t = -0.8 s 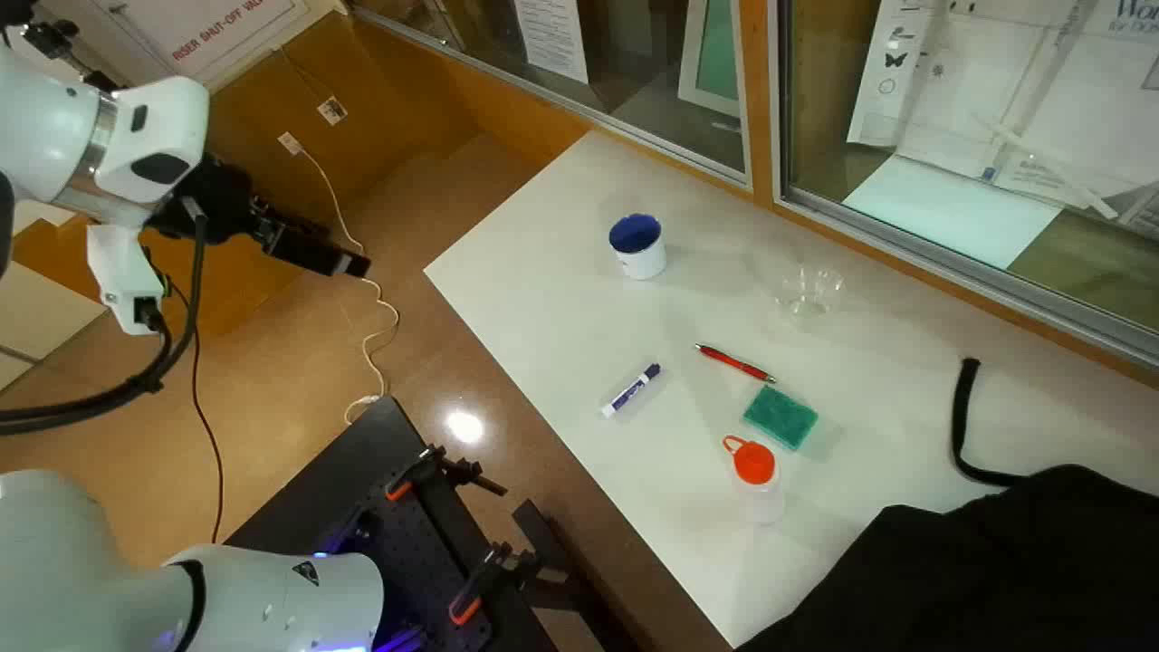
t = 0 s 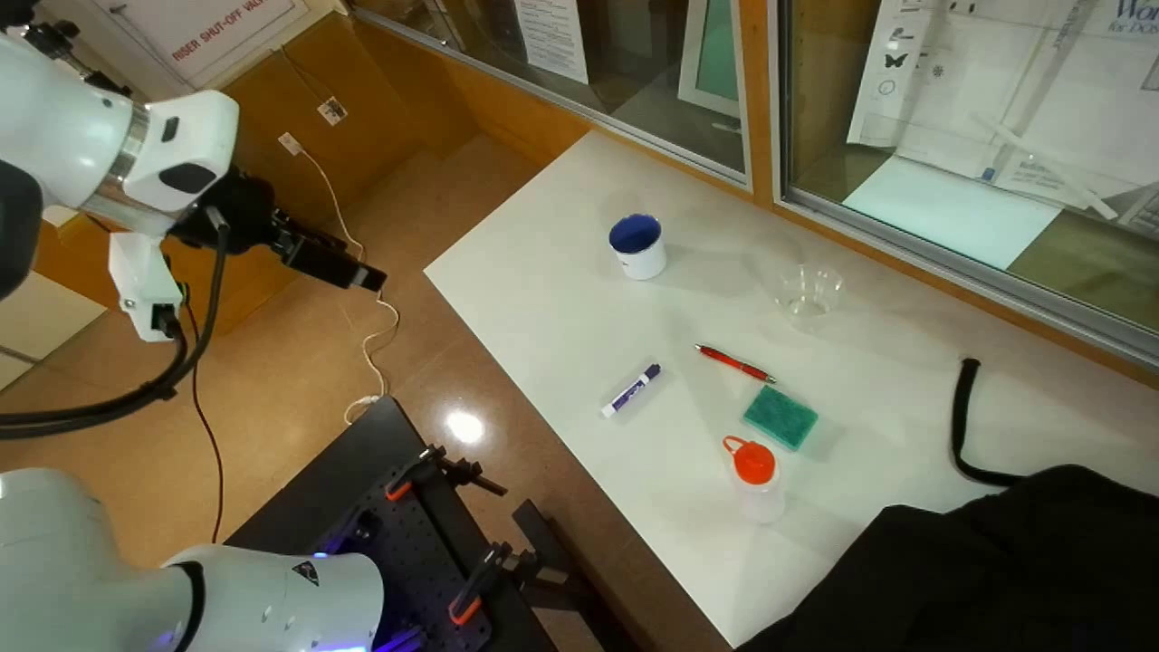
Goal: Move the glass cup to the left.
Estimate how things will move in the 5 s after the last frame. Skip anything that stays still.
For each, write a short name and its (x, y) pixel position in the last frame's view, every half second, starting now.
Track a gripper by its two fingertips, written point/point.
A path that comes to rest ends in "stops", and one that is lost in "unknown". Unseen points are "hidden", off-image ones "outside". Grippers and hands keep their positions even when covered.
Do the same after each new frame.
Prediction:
gripper: (381, 278)/(344, 250) (463, 266)/(415, 239) (587, 243)/(524, 225) (617, 247)/(558, 218) (707, 225)/(650, 191) (787, 233)/(728, 206) (811, 254)/(754, 229) (807, 276)/(755, 250) (803, 286)/(756, 260) (798, 285)/(777, 272) (804, 272)/(801, 269)

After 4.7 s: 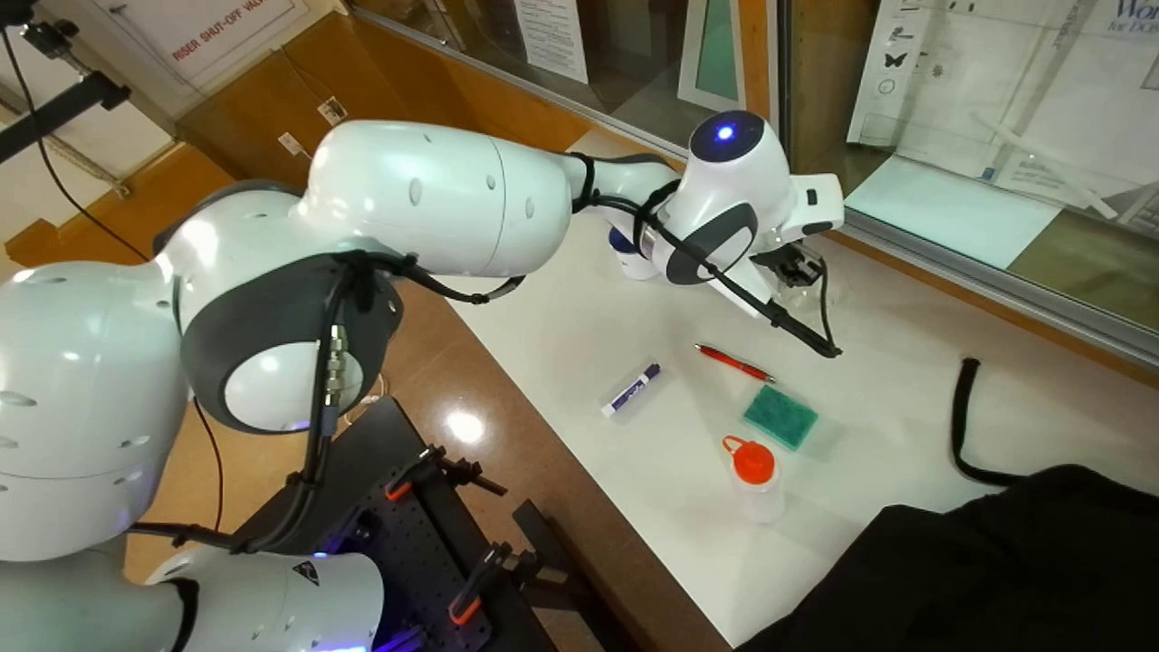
clear glass cup: (809, 292) (808, 271) (793, 252) (698, 242) (628, 252) (587, 270) (544, 267) (541, 276) (550, 287) stops
gripper: (795, 282)/(787, 277) (805, 263)/(802, 261) (776, 238)/(773, 236) (678, 229)/(675, 228) (629, 234)/(626, 233) (569, 262)/(566, 261) (528, 266)/(526, 266) (526, 279)/(524, 280) (539, 287)/(534, 288) (546, 280)/(520, 284) (534, 255)/(491, 256)

